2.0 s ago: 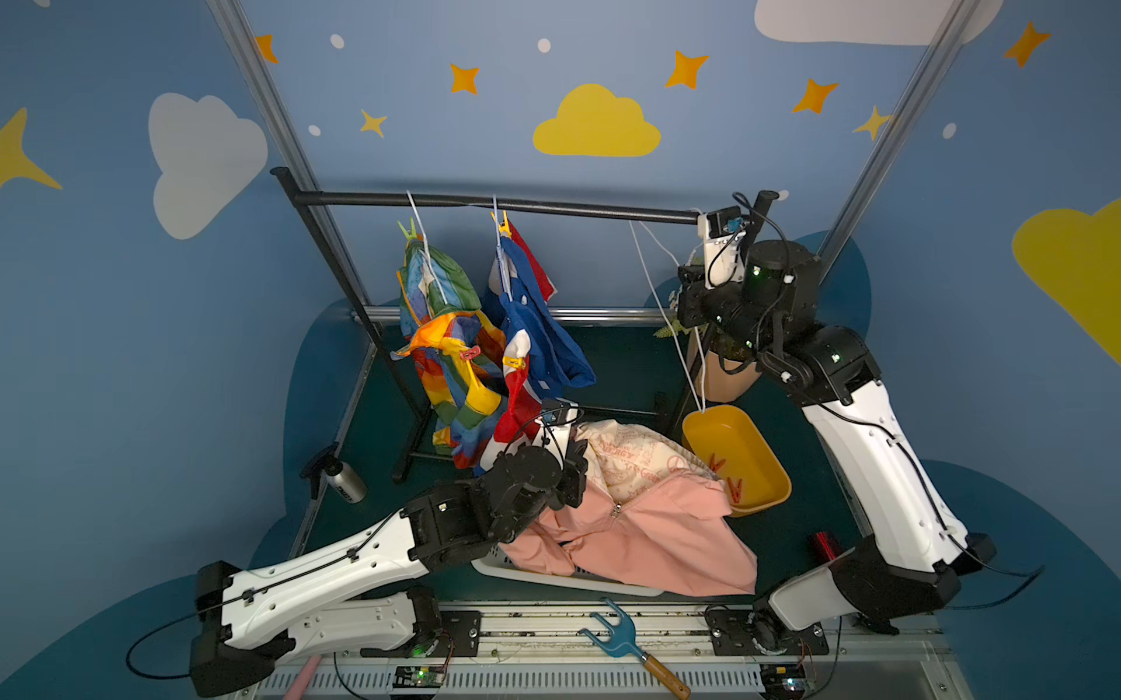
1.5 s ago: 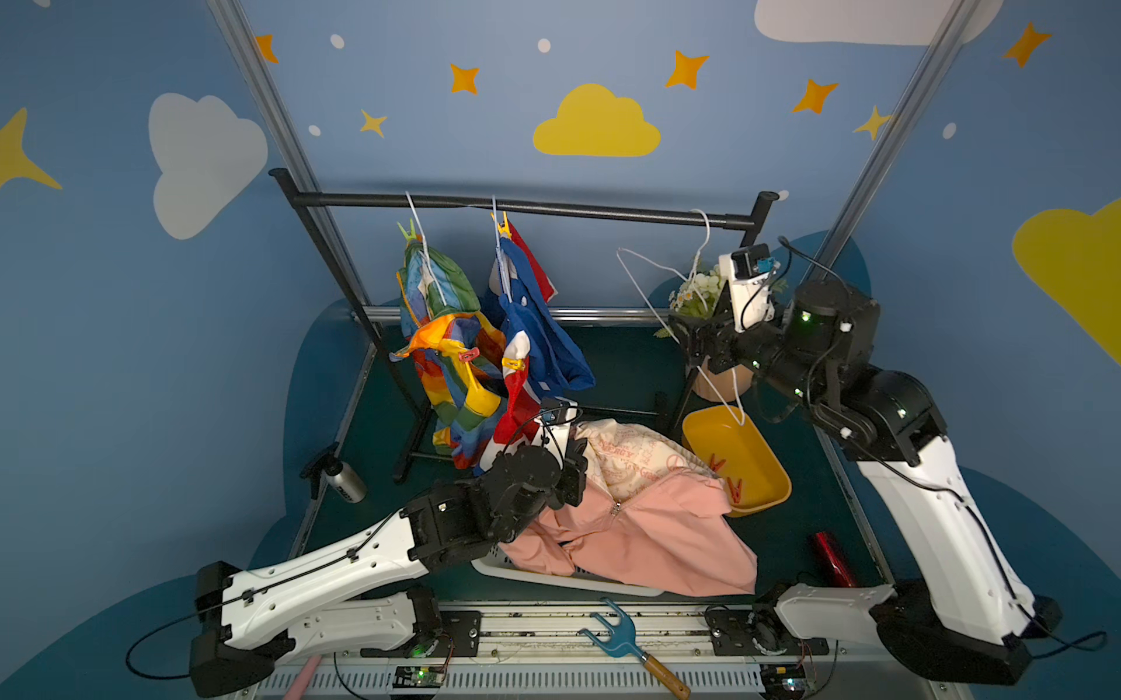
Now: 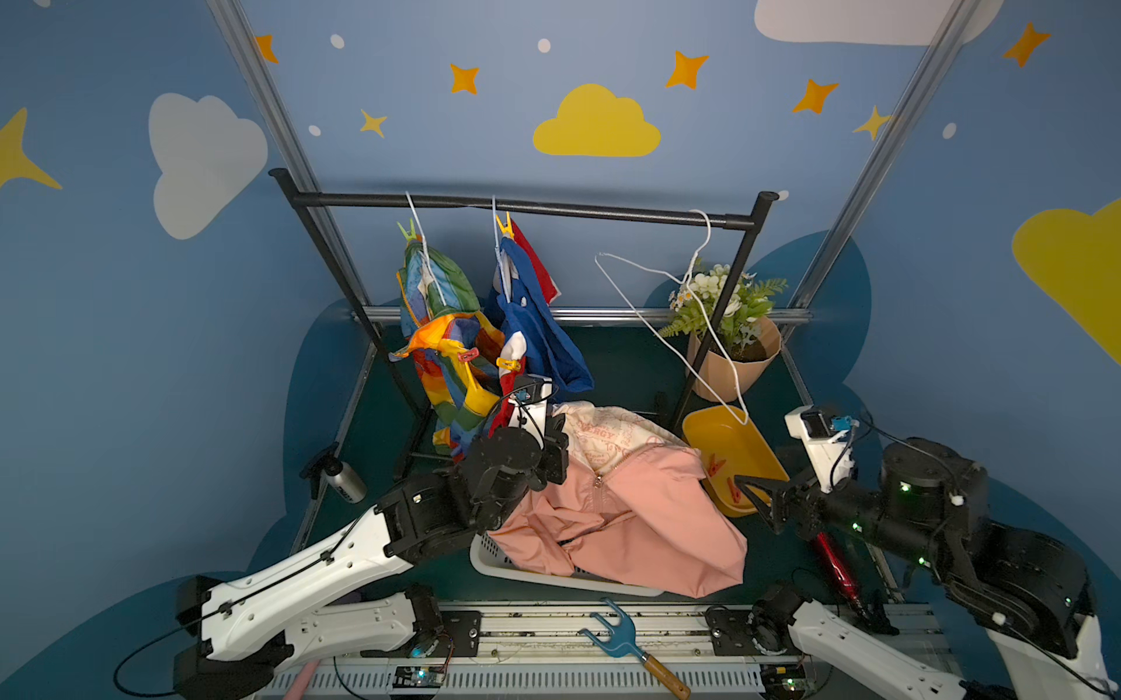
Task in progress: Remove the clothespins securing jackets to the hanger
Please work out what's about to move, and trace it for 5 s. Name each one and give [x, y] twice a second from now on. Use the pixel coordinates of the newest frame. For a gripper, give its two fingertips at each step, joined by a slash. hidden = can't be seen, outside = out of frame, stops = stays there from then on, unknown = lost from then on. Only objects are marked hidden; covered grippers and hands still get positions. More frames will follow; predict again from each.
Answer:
pink jacket: [620, 504] [620, 504] [606, 508] [599, 510] [596, 512] [601, 515] [604, 518] [599, 521] [599, 520] [595, 520] [588, 518]
robot's left gripper: [562, 417]/[562, 417] [564, 418]/[565, 418] [592, 428]/[593, 429] [590, 480]/[590, 480] [581, 508]/[581, 508] [545, 488]/[579, 500] [513, 475]/[551, 489] [549, 498]/[560, 501] [540, 508]/[543, 509] [521, 509]/[525, 509] [518, 508]/[521, 508]
robot's right gripper: [735, 477]/[773, 453] [680, 507]/[703, 491] [607, 492]/[607, 491] [571, 475]/[571, 475] [578, 475]/[578, 475] [597, 498]/[597, 498] [567, 523]/[567, 522] [568, 521]/[574, 514] [628, 487]/[653, 471] [664, 548]/[689, 538] [607, 527]/[607, 527]

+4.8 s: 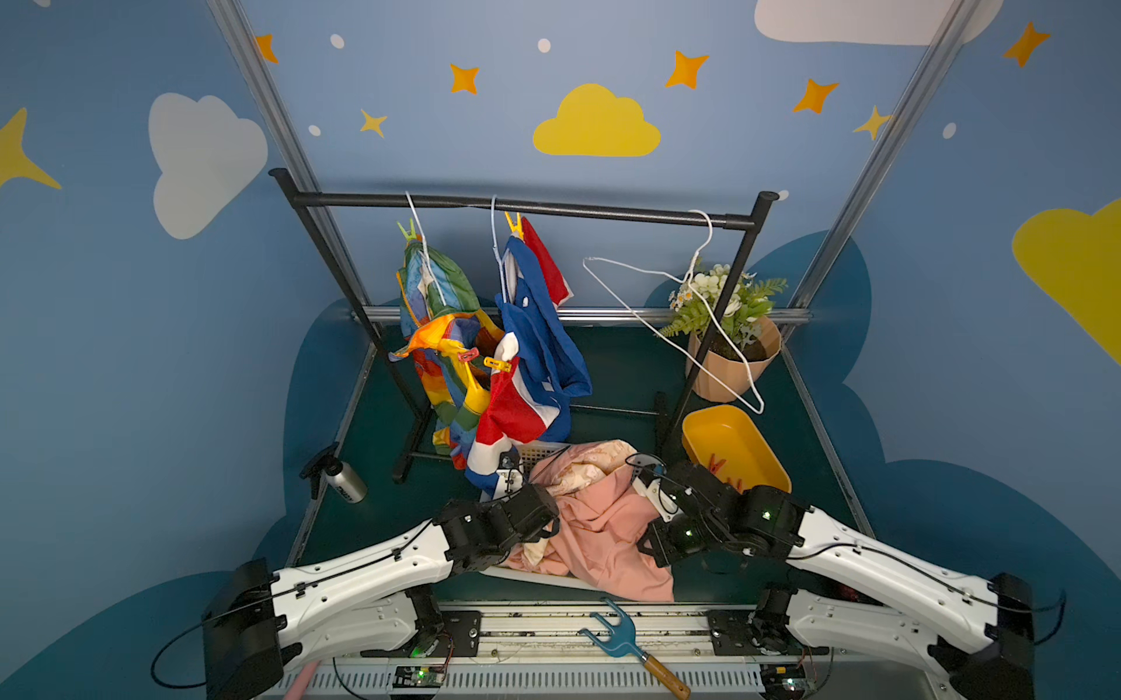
yellow clothespin: [497, 364] [504, 364] [511, 364] [520, 362] [529, 360] [534, 359] [534, 359] [532, 359] [534, 358] [547, 353] [561, 347]
yellow clothespin: [515, 224] [510, 226] [504, 226] [500, 225] [495, 224] [492, 224] [492, 224] [492, 224] [487, 225] [474, 228] [461, 231]
robot's left gripper: [520, 508]/[523, 508] [527, 513]/[530, 513] [533, 520]/[539, 521] [557, 520]/[564, 521] [545, 507]/[579, 510] [548, 499]/[599, 514] [517, 475]/[575, 492] [472, 460]/[530, 471] [478, 454]/[534, 467] stops
robot's right gripper: [640, 547]/[640, 547] [592, 512]/[592, 512] [612, 524]/[612, 524] [625, 515]/[634, 512] [619, 521]/[649, 507] [627, 507]/[659, 484] [598, 465]/[633, 422] [516, 294]/[558, 265] [505, 302]/[532, 281] [508, 286]/[518, 279] [511, 282]/[512, 282]

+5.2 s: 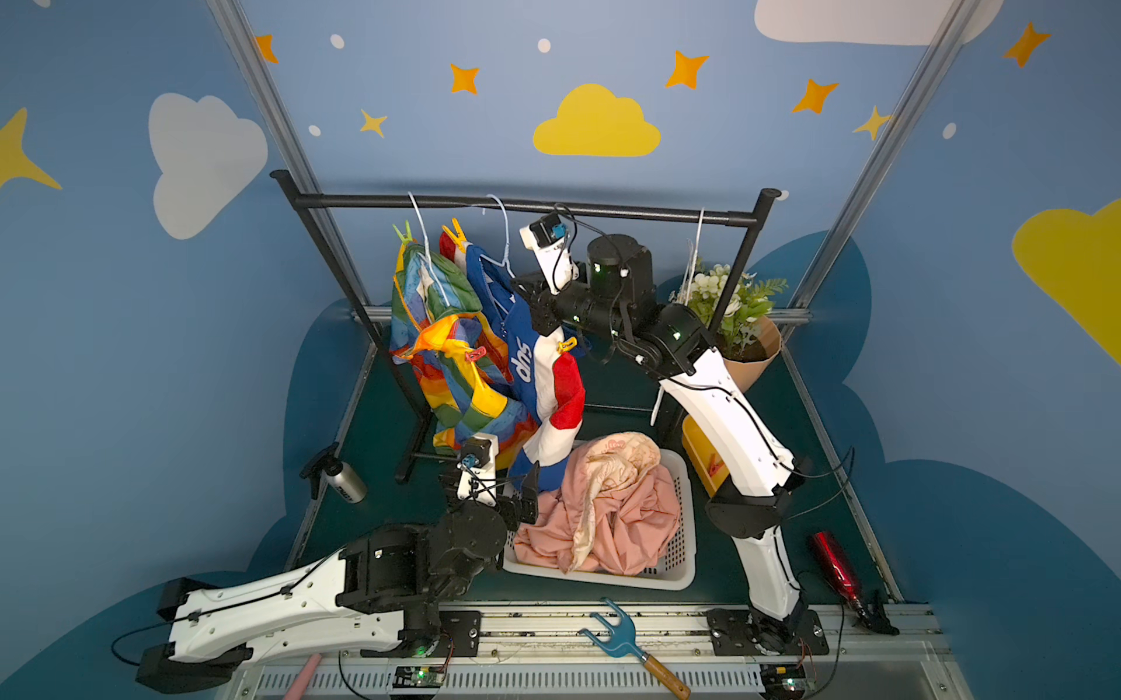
white wire hanger: [683, 310] [686, 311] [690, 314] [698, 325] [705, 334] [708, 336] [700, 327] [680, 304] [672, 302] [668, 301] [677, 305]
blue, red and white jacket: [529, 364] [551, 359] [584, 362] [650, 391] [680, 402] [712, 416] [731, 444] [736, 480] [693, 497] [650, 509] [624, 502]
light blue plastic hanger: [506, 269] [540, 255] [583, 247] [652, 264] [692, 272] [731, 294] [747, 335] [750, 374] [681, 398] [616, 414] [586, 411]
yellow clothespin: [566, 345] [611, 343] [668, 346] [756, 367] [803, 386] [847, 414] [877, 452] [890, 488] [814, 476] [740, 460] [699, 447]
yellow clothespin: [455, 233] [482, 213] [516, 202] [575, 221] [606, 230] [637, 246] [639, 282] [625, 324] [572, 365] [524, 397] [508, 399]
robot's left gripper: [483, 454]/[538, 466] [483, 453]/[538, 464] [480, 443]/[536, 453] [476, 406]/[537, 417] [496, 353]/[554, 363] [533, 348]/[587, 363] [551, 346]/[604, 367] [563, 368]/[614, 396] [542, 399]/[596, 432] [515, 409]/[573, 440] [519, 425]/[574, 455]
robot's right gripper: [512, 282]/[512, 281] [530, 263]/[531, 262] [595, 262]/[596, 261] [674, 280]/[675, 278] [693, 286]/[694, 285] [750, 301]/[751, 300] [803, 363]/[803, 361] [765, 388]/[765, 386] [710, 404]/[711, 402] [624, 413]/[625, 412] [594, 416]/[594, 414]

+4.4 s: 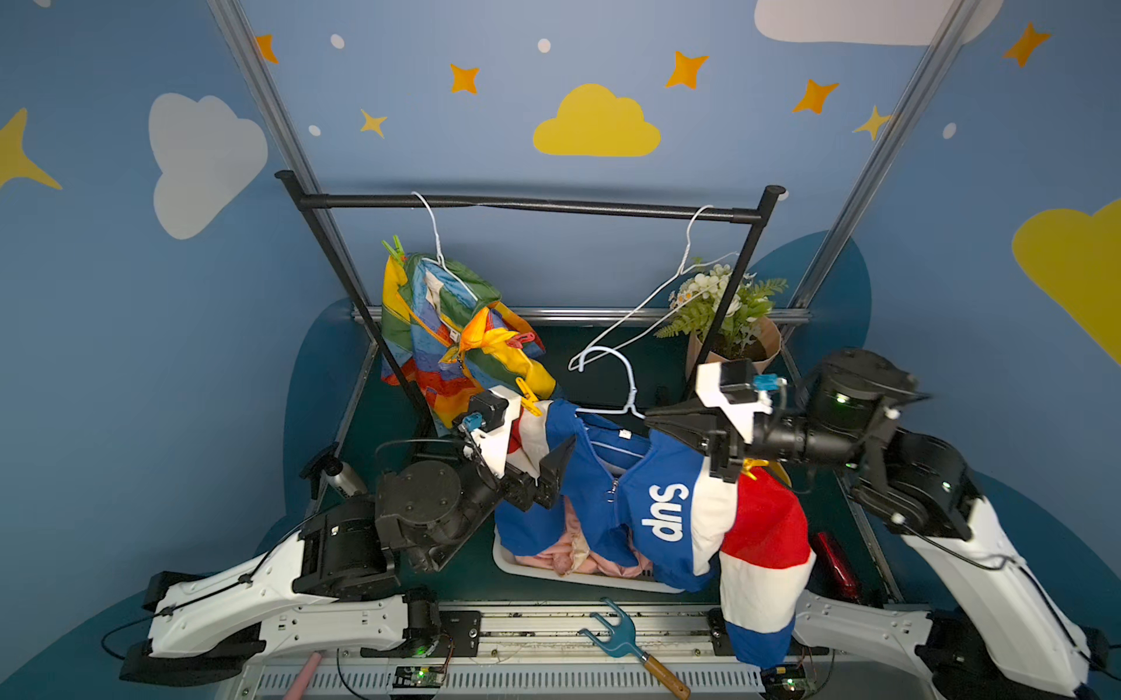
white wire hanger: [666, 299] [675, 305] [683, 306] stops
blue, red and white jacket: [659, 511] [627, 503] [611, 499] [609, 501] [613, 500] [614, 499] [607, 494] [602, 488] stops
light blue plastic hanger: [625, 416] [590, 410] [571, 413] [571, 416] [586, 413] stops
yellow clothespin: [753, 466] [704, 447] [678, 445] [678, 450] [691, 444] [698, 434] [690, 414] [672, 395] [653, 378] [655, 383] [659, 388]
yellow clothespin: [529, 397] [510, 398] [498, 401] hidden hidden hidden hidden hidden hidden hidden hidden
robot's left gripper: [517, 405]/[575, 437] [512, 423]/[568, 452] [481, 417]/[539, 442] [496, 397]/[549, 422] [536, 385]/[575, 421] [567, 405]/[580, 422] [576, 422]/[579, 427] [573, 417]/[574, 419] [571, 420]/[573, 423] [575, 425]/[577, 428] [580, 429]/[582, 432]
robot's right gripper: [646, 418]/[646, 416] [608, 413]/[608, 412] [583, 411]/[583, 409] [589, 417]/[590, 416] [606, 413]/[606, 412] [607, 415]/[607, 414] [609, 408]/[609, 407] [613, 402]/[614, 385] [664, 393]/[674, 369] [660, 416]/[669, 389] [663, 406]/[673, 378]

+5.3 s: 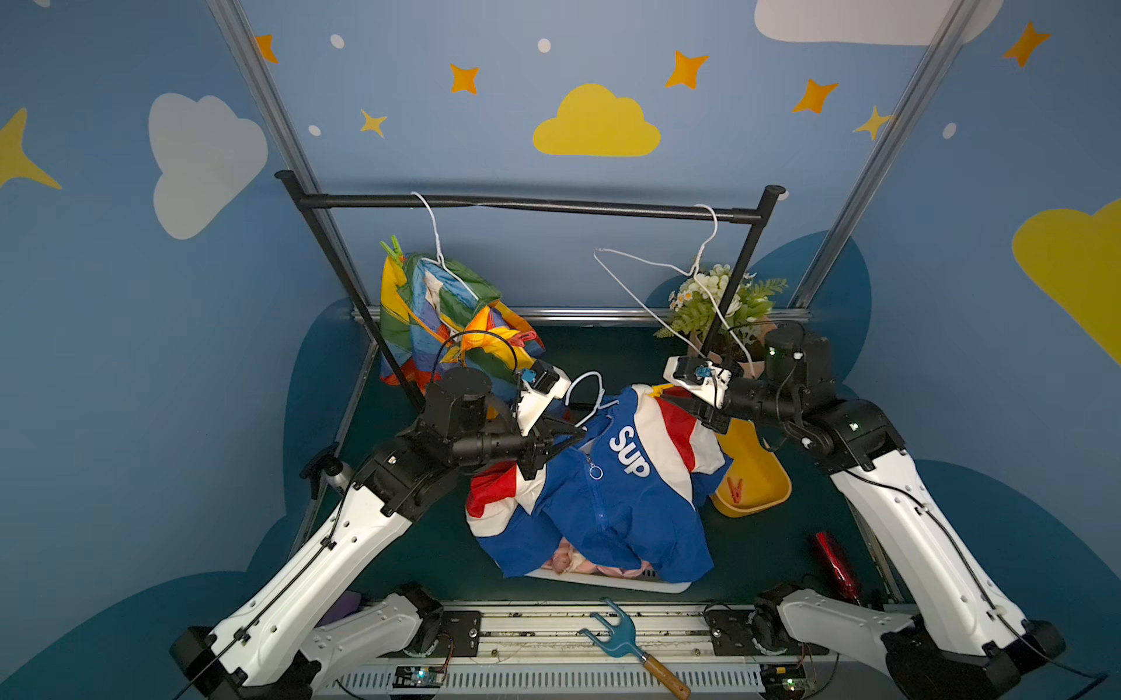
light blue plastic hanger: [595, 415] [595, 415] [595, 415] [597, 415] [597, 412] [595, 415] [594, 416] [595, 418] [598, 421] [598, 429] [599, 437]
yellow clothespin: [660, 390] [660, 395] [662, 397] [667, 399] [683, 409] [724, 443] [748, 459] [738, 454] stops
robot's left gripper: [582, 431]/[584, 434] [583, 432]/[584, 434] [583, 432]/[584, 435] [582, 430]/[583, 432] [581, 427]/[582, 429] [581, 432]/[583, 434] [577, 433]/[579, 436] [579, 435]/[581, 438] [582, 438]/[584, 441] [580, 446]/[582, 449] [579, 454]/[581, 457]
robot's right gripper: [662, 397]/[669, 375] [660, 410]/[665, 388] [663, 402]/[665, 393] [669, 404]/[671, 395] [691, 417]/[694, 409] [721, 444]/[728, 441] [746, 450]/[753, 451] [732, 451]/[767, 460] [725, 404]/[756, 389] [619, 442]/[622, 410] [592, 439]/[592, 421]

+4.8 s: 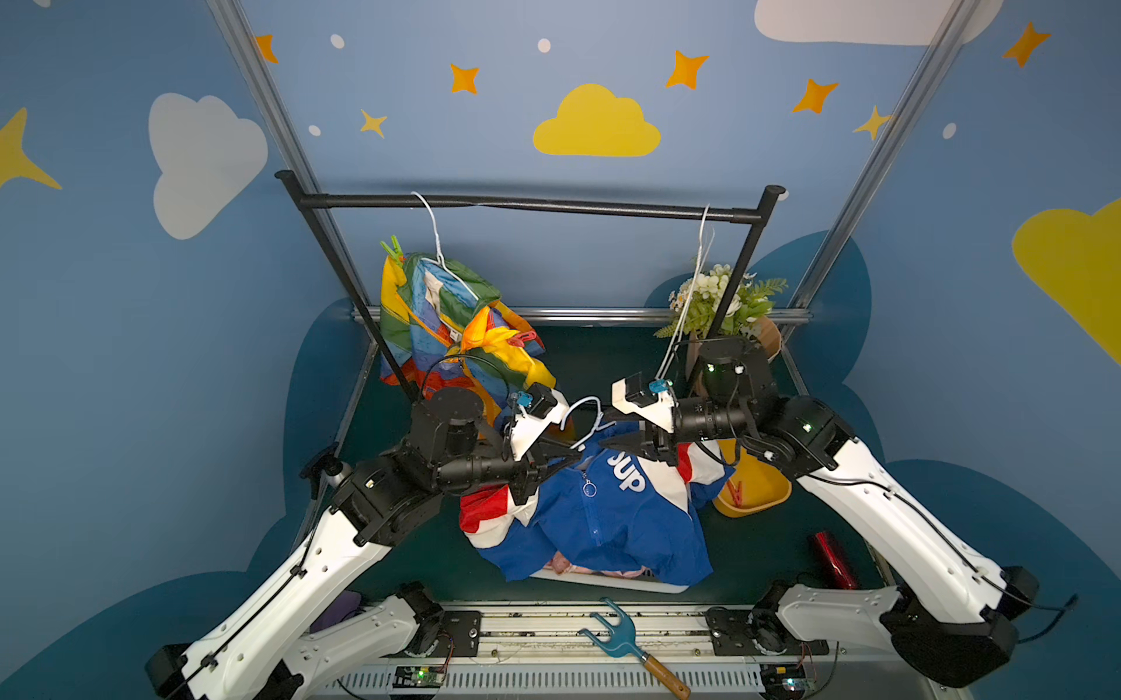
light blue plastic hanger: [597, 434] [601, 443] [607, 448] [619, 442] [622, 439] [624, 436] [624, 432] stops
yellow clothespin: hidden hidden [519, 458] [535, 447] [538, 440] [539, 436] [538, 436] [536, 439] [535, 436] [533, 432] [532, 427]
robot's left gripper: [579, 452]/[580, 456] [575, 450]/[579, 458] [527, 412]/[561, 455] [489, 404]/[535, 427] [511, 407]/[537, 416] [535, 406]/[545, 416] [539, 415]/[545, 425] [545, 422]/[550, 431] [546, 422]/[550, 428] [546, 417]/[549, 420] [540, 409]/[544, 412]
robot's right gripper: [599, 444]/[600, 420] [594, 446]/[594, 444] [612, 448]/[612, 447] [624, 437]/[624, 435] [628, 433]/[629, 432] [625, 428]/[626, 427] [625, 426]/[625, 424] stops

